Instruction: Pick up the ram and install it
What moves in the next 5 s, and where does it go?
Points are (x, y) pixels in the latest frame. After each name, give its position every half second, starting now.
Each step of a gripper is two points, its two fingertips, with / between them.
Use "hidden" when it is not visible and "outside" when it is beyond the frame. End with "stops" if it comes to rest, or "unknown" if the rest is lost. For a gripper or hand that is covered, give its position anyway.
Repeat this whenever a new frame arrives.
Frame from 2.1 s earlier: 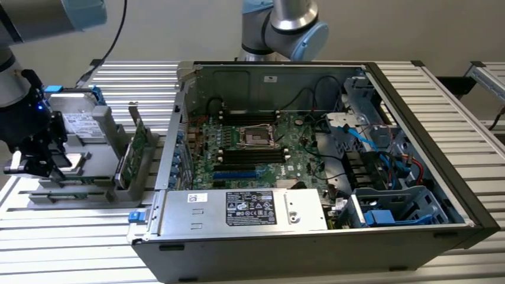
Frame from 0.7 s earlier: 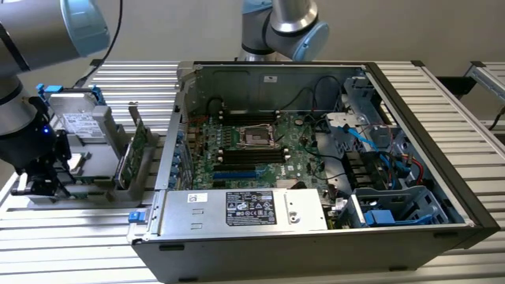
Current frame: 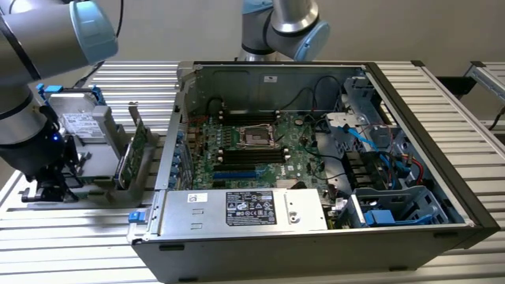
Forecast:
gripper: (76, 187)/(71, 200) (79, 189)/(74, 202) (80, 189)/(76, 201) (81, 188)/(76, 200) (81, 188)/(76, 200) (79, 192)/(78, 196) (79, 194)/(78, 195) stops

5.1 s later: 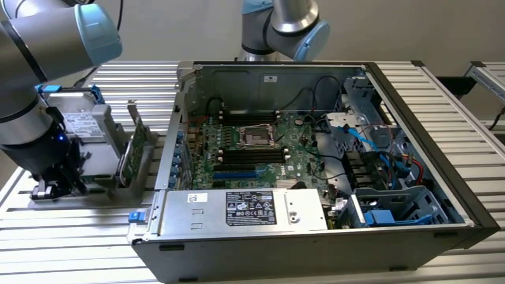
green RAM stick: (69, 193) (68, 191) (66, 189) (64, 187) (63, 184) (61, 180) (61, 176) (61, 171) (63, 164) (64, 157) (67, 151)
gripper: (78, 191)/(77, 192) (77, 188)/(77, 190) (76, 186)/(76, 187) (75, 183)/(74, 184) (73, 180)/(73, 181) (71, 176)/(71, 178) (71, 173)/(71, 174) (72, 168)/(71, 169) (74, 162)/(74, 163) (76, 154)/(76, 156) (79, 148)/(78, 149)

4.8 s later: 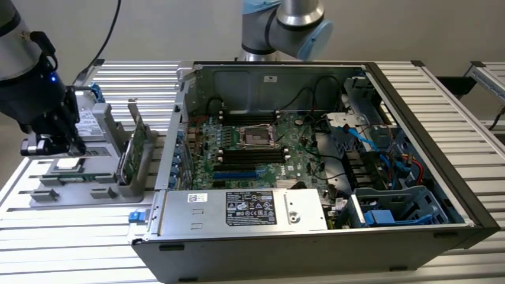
green RAM stick: (65, 153) (70, 147) (75, 141) (81, 135) (87, 128) (93, 122) (99, 115) (114, 114) (130, 112) (145, 111) (159, 110)
gripper: (77, 150)/(77, 151) (82, 144)/(81, 146) (85, 141)/(85, 142) (88, 133)/(87, 135) (87, 121)/(86, 122) (99, 114)/(98, 116) (113, 112)/(113, 113) (128, 110)/(128, 112) (144, 109)/(143, 111) (159, 108)/(159, 110) (174, 108)/(174, 109)

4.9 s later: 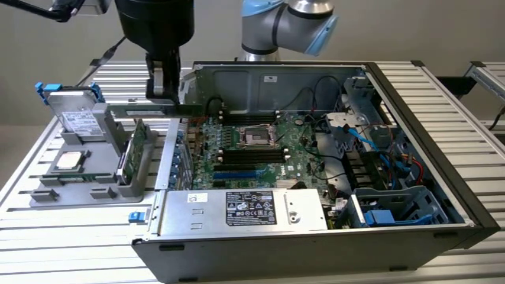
green RAM stick: (156, 110) (170, 110) (186, 109) (203, 109) (218, 108) (233, 108) (248, 109) (257, 107) (259, 105) stops
gripper: (171, 108)/(171, 109) (186, 107)/(186, 108) (202, 106)/(202, 108) (217, 106)/(217, 107) (232, 106)/(232, 107) (247, 105)/(247, 107) (261, 107)/(262, 108) (271, 105)/(271, 107) (272, 103)/(272, 104) stops

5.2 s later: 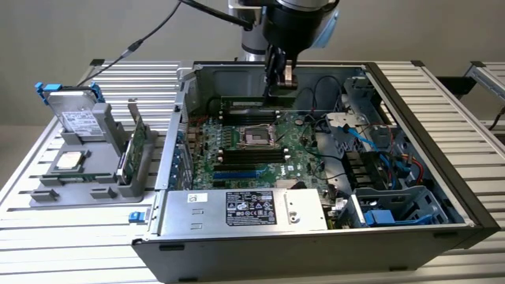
green RAM stick: (258, 102) (258, 103) (257, 104) (257, 105) (256, 106) (257, 109) (257, 111) (257, 114) (256, 117) (256, 121) (256, 124)
gripper: (269, 100)/(269, 101) (268, 99)/(268, 100) (267, 98)/(267, 99) (267, 100)/(267, 101) (267, 104)/(267, 105) (268, 107)/(268, 108) (268, 109)/(268, 110) (267, 112)/(267, 113) (267, 115)/(267, 116) (266, 119)/(266, 119) (266, 122)/(266, 123)

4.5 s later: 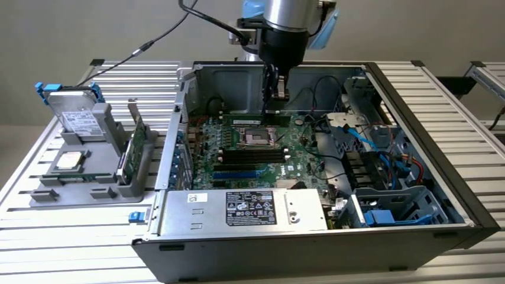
green RAM stick: (256, 121) (256, 124) (255, 127) (255, 130) (254, 133) (253, 136) (253, 139) (253, 143) (253, 145) stops
gripper: (266, 119)/(266, 119) (266, 122)/(266, 123) (266, 125)/(266, 126) (266, 127)/(266, 128) (264, 131)/(264, 132) (262, 134)/(262, 135) (263, 137)/(263, 138) (263, 140)/(263, 141) (263, 142)/(263, 143) stops

